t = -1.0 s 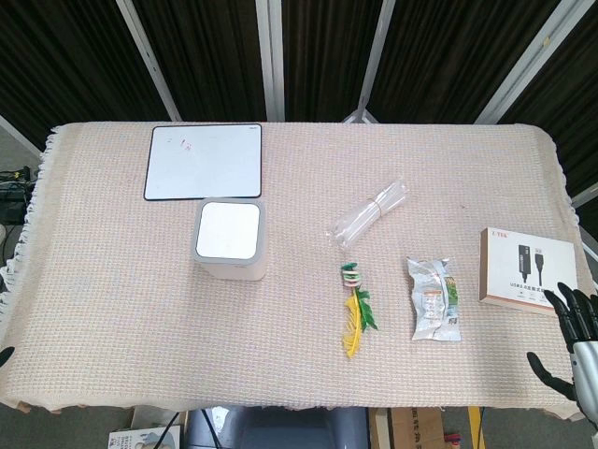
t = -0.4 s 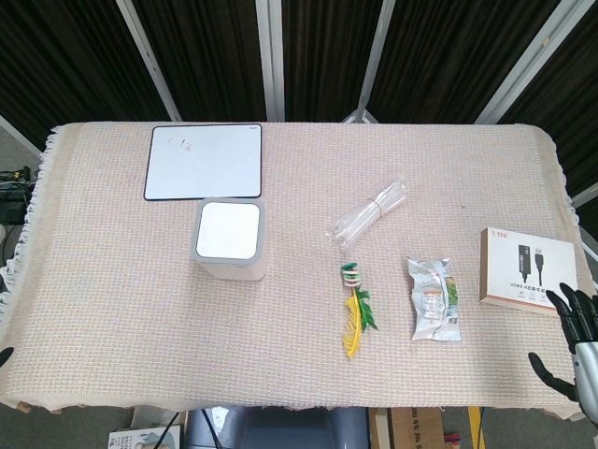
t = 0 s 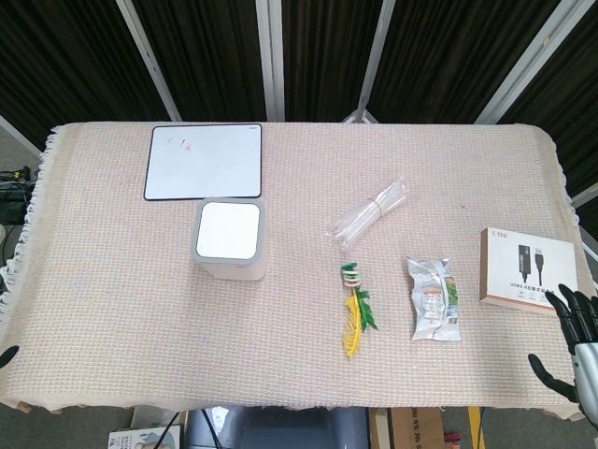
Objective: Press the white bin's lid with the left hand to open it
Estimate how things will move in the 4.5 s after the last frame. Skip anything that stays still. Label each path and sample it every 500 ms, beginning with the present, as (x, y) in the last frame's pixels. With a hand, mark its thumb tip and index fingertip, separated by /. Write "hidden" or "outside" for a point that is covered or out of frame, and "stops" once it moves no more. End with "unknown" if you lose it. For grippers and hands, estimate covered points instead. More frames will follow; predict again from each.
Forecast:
white bin lid: (228, 230) (228, 230) (228, 230) (228, 230) (228, 231) (228, 225) (228, 200) stops
left robot hand: (17, 348)/(0, 291) (72, 291)/(77, 246) (140, 268)/(159, 234) (190, 271)/(213, 242) (206, 276)/(229, 248) (202, 275)/(223, 245) (185, 269)/(203, 228) (91, 301)/(91, 244) (34, 338)/(22, 280) (21, 354)/(6, 297)

